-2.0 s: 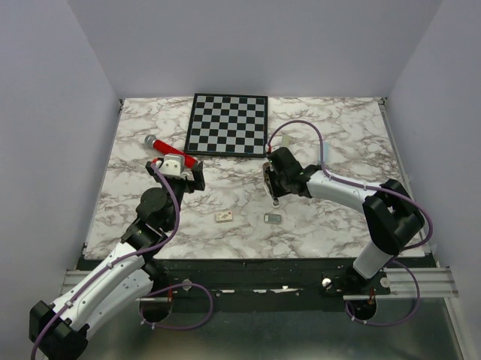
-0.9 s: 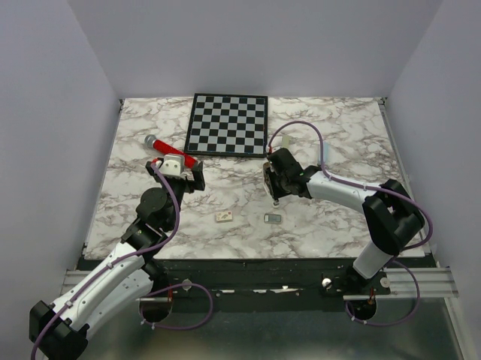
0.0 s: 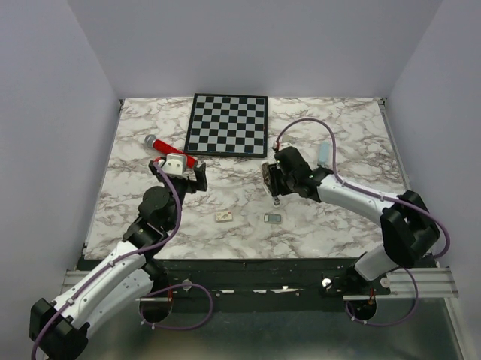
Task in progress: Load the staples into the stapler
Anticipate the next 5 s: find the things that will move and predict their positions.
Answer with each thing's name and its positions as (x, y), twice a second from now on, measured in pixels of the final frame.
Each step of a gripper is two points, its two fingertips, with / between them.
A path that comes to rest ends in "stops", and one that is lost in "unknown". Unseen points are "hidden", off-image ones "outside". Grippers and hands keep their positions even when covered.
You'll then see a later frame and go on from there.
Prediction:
white stapler: (269, 183) (269, 183) (269, 183) (268, 183) (262, 182) (251, 181) (249, 185) (248, 187) (249, 191) (248, 196) (246, 202)
robot's left gripper: (176, 158)/(204, 163) (211, 158)/(235, 165) (217, 159)/(239, 164) (228, 160)/(244, 168) (234, 157)/(244, 175) (233, 167)/(237, 187) (238, 158)/(237, 181) (240, 163)/(238, 182) (240, 168)/(239, 177) (245, 173)/(244, 181) (246, 187)/(246, 194)
robot's right gripper: (271, 189)/(282, 186) (275, 205)/(287, 200) (272, 202)/(281, 198) (274, 199)/(277, 198) (272, 199)/(273, 198) (262, 194)/(264, 192) (263, 197)/(264, 195) (264, 200)/(265, 198) (264, 202)/(265, 199) (259, 200)/(260, 198) (252, 202)/(253, 200)

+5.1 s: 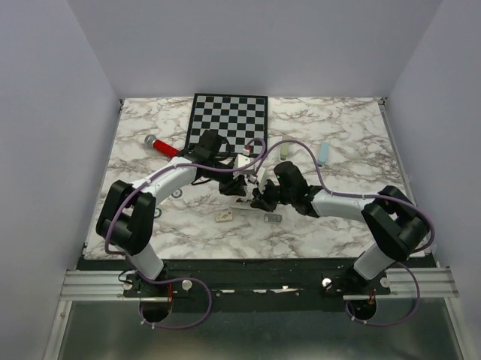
white stapler: (246, 204) (246, 196) (246, 194) (247, 193) (247, 193) (247, 193) (247, 193) (247, 193) (247, 193) (250, 185) (256, 172)
robot's left gripper: (247, 188)/(247, 195) (247, 182)/(248, 196) (238, 172)/(246, 193) (202, 163)/(224, 179) (181, 162)/(206, 173) (175, 160)/(202, 169) stops
robot's right gripper: (251, 203)/(252, 201) (249, 197)/(250, 195) (250, 193)/(251, 191) (258, 200)/(265, 190) (252, 192)/(261, 182) (253, 196)/(256, 193) (253, 197)/(256, 194) (249, 192)/(259, 182) (248, 197)/(259, 187) (253, 184)/(258, 180) (253, 168)/(270, 162)

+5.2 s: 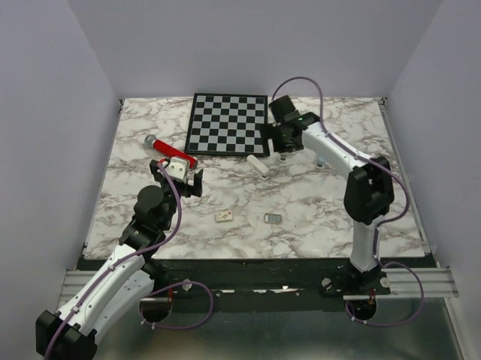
light blue stapler: (323, 155) (323, 155) (323, 160) (294, 175) (264, 191) (261, 195) (262, 196) hidden (260, 195) (267, 189) (274, 182)
robot's left gripper: (174, 160)/(202, 168) (169, 161)/(197, 167) (170, 161)/(198, 167) (194, 164)/(217, 179) (210, 175)/(227, 197) (222, 178)/(233, 202) (255, 173)/(259, 197) (273, 182)/(271, 203) (275, 193)/(273, 204) (274, 191)/(275, 199) (280, 178)/(283, 186)
robot's right gripper: (268, 155)/(289, 151) (319, 148)/(339, 153) (321, 159)/(327, 160) (284, 188)/(290, 185) (267, 200)/(270, 195) (263, 195)/(275, 178) (303, 184)/(326, 182) (313, 190)/(334, 193) (313, 191)/(334, 194) (303, 193)/(323, 194) (286, 184)/(299, 184)

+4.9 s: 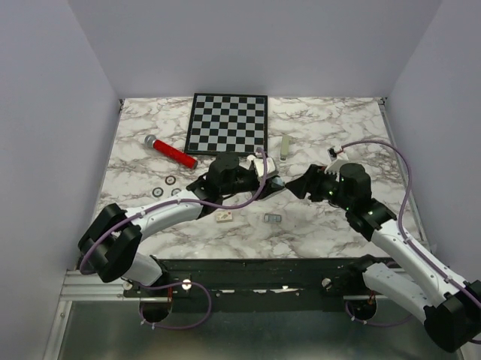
light blue stapler: (274, 183) (274, 180) (274, 176) (272, 172) (268, 173) (271, 173) (274, 170) (276, 172) (276, 175) (275, 178) (270, 182)
robot's left gripper: (280, 178)/(283, 187) (279, 176)/(282, 184) (281, 171)/(285, 179) (257, 163)/(263, 171) (244, 169)/(250, 173) (245, 174)/(249, 173) (238, 168)/(249, 170) (231, 163)/(251, 174) (262, 149)/(276, 174) (273, 162)/(278, 185) (280, 166)/(281, 187)
robot's right gripper: (287, 184)/(300, 185) (283, 180)/(288, 181) (280, 176)/(281, 176) (296, 164)/(296, 164) (298, 164)/(298, 164) (300, 168)/(300, 168) (303, 164)/(303, 164) (305, 164)/(305, 164) (302, 169)/(302, 169) (300, 172)/(300, 172) (295, 176)/(295, 176)

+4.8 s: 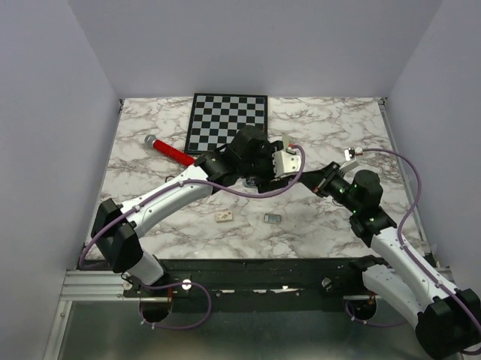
light blue stapler: (271, 181) (269, 183) (267, 184) (246, 185) (241, 191) (239, 196) (239, 196) (239, 196) (239, 196) (241, 194) (255, 191)
robot's left gripper: (279, 161)/(281, 184) (277, 175)/(277, 194) (278, 182)/(278, 189) (260, 184)/(259, 190) (245, 197)/(245, 202) (243, 195)/(243, 206) (243, 162)/(247, 187) (180, 136)/(206, 146) (142, 145)/(172, 143) stops
robot's right gripper: (297, 175)/(297, 175) (294, 176)/(294, 176) (292, 177)/(292, 177) (291, 177)/(298, 180) (299, 185)/(312, 188) (301, 193)/(316, 194) (292, 185)/(311, 179) (261, 192)/(274, 177) (240, 204)/(247, 189) (241, 201)/(243, 197) (261, 190)/(264, 186)

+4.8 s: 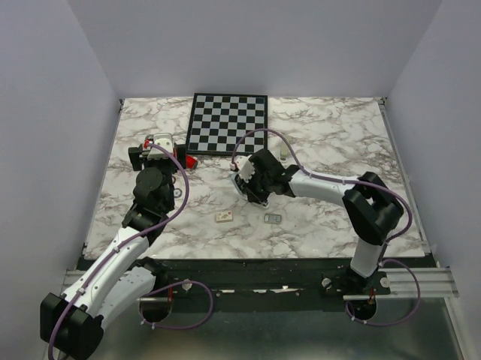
light blue stapler: (247, 192) (268, 190) (289, 188) (289, 188) (289, 188) hidden (289, 188) (289, 188) (289, 188) (289, 188) hidden
robot's left gripper: (142, 144)/(173, 142) (145, 144)/(175, 143) (148, 144)/(178, 143) (149, 144)/(180, 144) (152, 145)/(182, 145) (155, 145)/(185, 145) stops
robot's right gripper: (250, 198)/(252, 195) (286, 190)/(290, 189) (289, 195)/(294, 194) (286, 194)/(291, 193) (282, 195)/(298, 192) (275, 213)/(286, 212) (276, 215)/(282, 216) (276, 216)/(281, 216) (276, 217)/(281, 217) (277, 216)/(279, 216) (278, 206)/(280, 206)

